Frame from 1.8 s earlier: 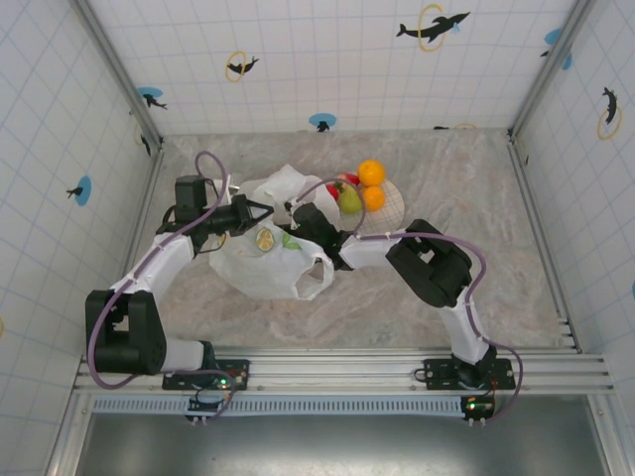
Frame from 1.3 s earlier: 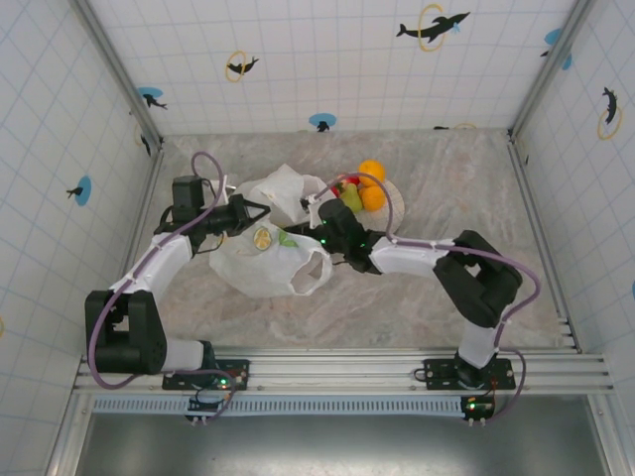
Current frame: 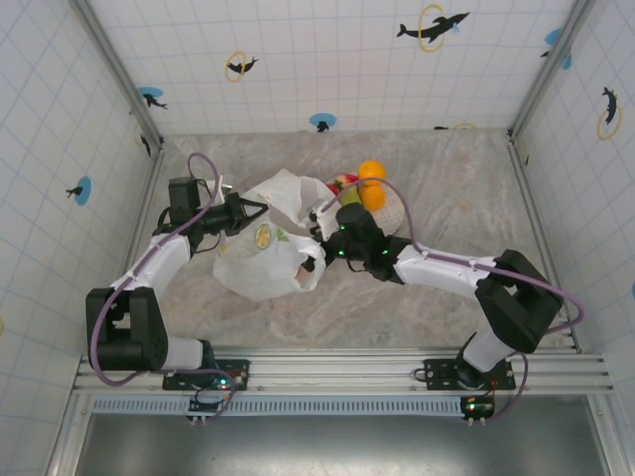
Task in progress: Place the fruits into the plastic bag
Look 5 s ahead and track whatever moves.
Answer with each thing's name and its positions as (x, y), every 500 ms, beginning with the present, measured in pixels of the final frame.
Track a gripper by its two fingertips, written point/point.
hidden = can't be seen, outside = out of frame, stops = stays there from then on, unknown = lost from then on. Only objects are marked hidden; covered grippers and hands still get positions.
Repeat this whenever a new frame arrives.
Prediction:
green pear: (349, 199) (349, 199) (349, 199) (349, 199) (349, 199) (349, 199) (349, 199) (352, 207) (356, 219) (358, 220) hidden
robot's left gripper: (267, 208)/(267, 208) (266, 206)/(266, 206) (268, 207)/(268, 207) (265, 208)/(265, 208) (253, 205)/(253, 205) stops
robot's right gripper: (288, 251)/(310, 232) (284, 264)/(309, 237) (303, 244)/(331, 220) (324, 232)/(349, 214) (345, 187)/(375, 179) (337, 182)/(360, 176) (338, 188)/(354, 184) (343, 198)/(355, 194) (348, 218)/(367, 212) (344, 223)/(369, 215) (348, 227)/(366, 220)

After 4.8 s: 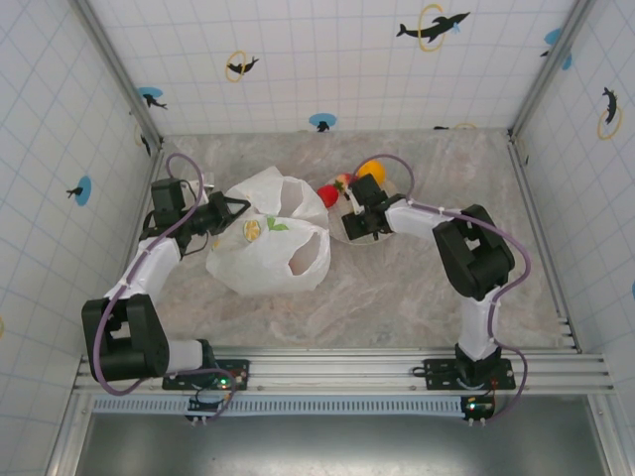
green pear: hidden (362, 219) (325, 236) (301, 232) (281, 229) hidden hidden hidden hidden hidden hidden
robot's right gripper: (347, 228)/(367, 221) (351, 233)/(369, 225) (312, 252)/(325, 237) (286, 259)/(298, 246) (260, 245)/(273, 235) (254, 242)/(275, 230) (254, 240)/(278, 226) (264, 241)/(286, 224) (300, 231)/(319, 213) (354, 198)/(385, 189) (360, 200)/(391, 190)

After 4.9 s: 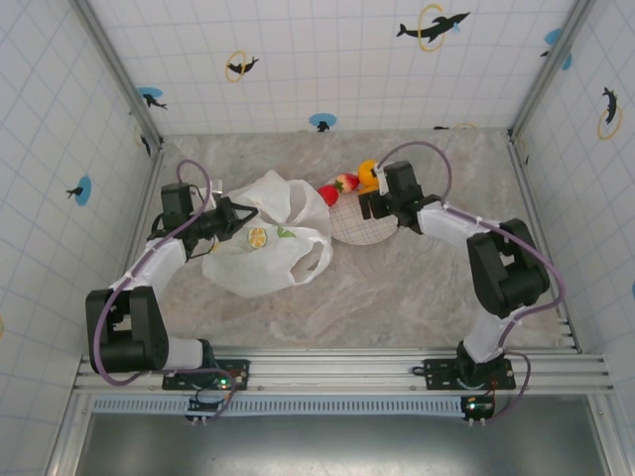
robot's right gripper: (361, 200)/(392, 191) (356, 204)/(385, 193) (353, 203)/(380, 192) (359, 202)/(377, 194) (360, 210)/(378, 202) (310, 244)/(323, 232) (278, 249)/(288, 235) (259, 265)/(268, 254) (252, 275)/(262, 264) (251, 273)/(263, 260) (274, 264)/(287, 250)

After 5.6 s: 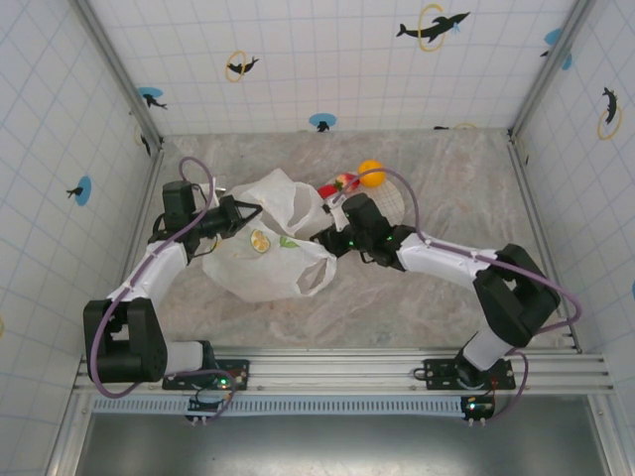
red apple: (327, 195) (327, 195) (327, 195) (327, 195) (327, 195) (325, 196) (339, 201) (331, 221) (310, 230) (289, 228) (273, 223)
robot's left gripper: (261, 208)/(261, 208) (256, 208)/(256, 208) (245, 205)/(245, 205) (244, 206)/(244, 206) (245, 207)/(245, 207) (245, 207)/(245, 207) (245, 206)/(245, 206) (250, 206)/(250, 206) (256, 207)/(256, 207) stops
robot's right gripper: (312, 239)/(332, 228) (345, 207)/(374, 197) (342, 199)/(371, 194) (316, 193)/(343, 189) (310, 193)/(336, 188) (312, 194)/(329, 190) (324, 200)/(341, 197) (325, 221)/(341, 216) (295, 250)/(308, 239) (269, 240)/(284, 233) (258, 220)/(273, 218)

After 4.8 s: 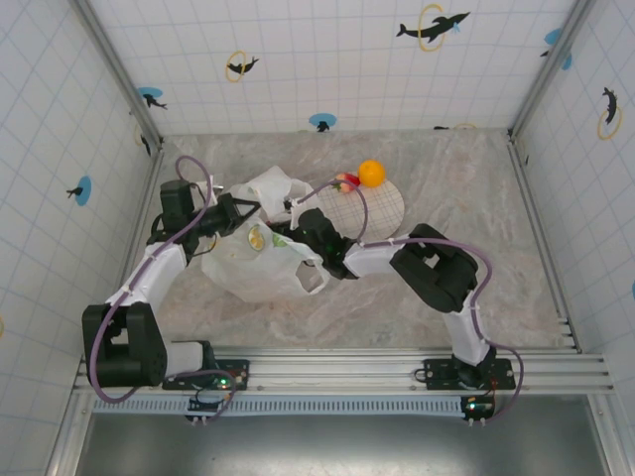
red apple: (277, 226) (270, 220) (270, 220) (274, 225) (279, 230) (285, 234) (293, 235) (296, 232) hidden hidden hidden
robot's left gripper: (259, 205)/(259, 205) (259, 204)/(259, 204) (259, 204)/(259, 204) (259, 204)/(259, 204) (259, 205)/(259, 205) (260, 206)/(260, 206) (257, 206)/(257, 206) (253, 205)/(253, 205) (241, 202)/(241, 202) stops
robot's right gripper: (261, 227)/(276, 223) (254, 216)/(271, 214) (249, 221)/(274, 215) (254, 226)/(281, 216) (271, 240)/(296, 227) (300, 251)/(323, 233) (305, 262)/(327, 242) (314, 267)/(332, 244) (349, 213)/(378, 202) (356, 171)/(389, 167) (356, 169)/(387, 166)

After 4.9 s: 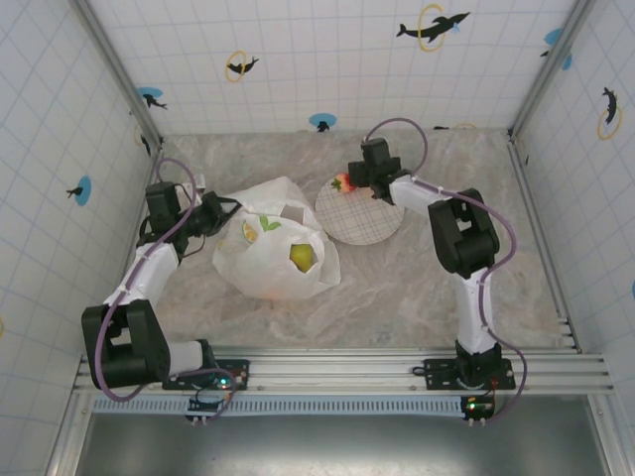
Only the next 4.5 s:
white plastic bag: (275, 243) (275, 243) (275, 243) (275, 244) (274, 244) (274, 243) (274, 242) (271, 240) (264, 238) (258, 237)
large orange: hidden (372, 175) (377, 186) (359, 224) (335, 252) (320, 250) (314, 240) (312, 234) (292, 231) (281, 233)
robot's left gripper: (241, 202)/(241, 202) (241, 202)/(241, 202) (241, 202)/(241, 202) (243, 203)/(243, 203) (246, 203)/(246, 203) (251, 205)/(251, 205) (252, 205)/(252, 205) (254, 205)/(254, 205) (263, 204)/(263, 204) (264, 203)/(264, 203)
robot's right gripper: (356, 168)/(387, 165) (363, 171)/(386, 170) (365, 183)/(389, 183) (341, 230)/(362, 223) (321, 258)/(340, 246) (298, 253)/(318, 243) (298, 239)/(320, 233) (301, 233)/(324, 228) (268, 225)/(288, 220) (248, 231)/(269, 226)

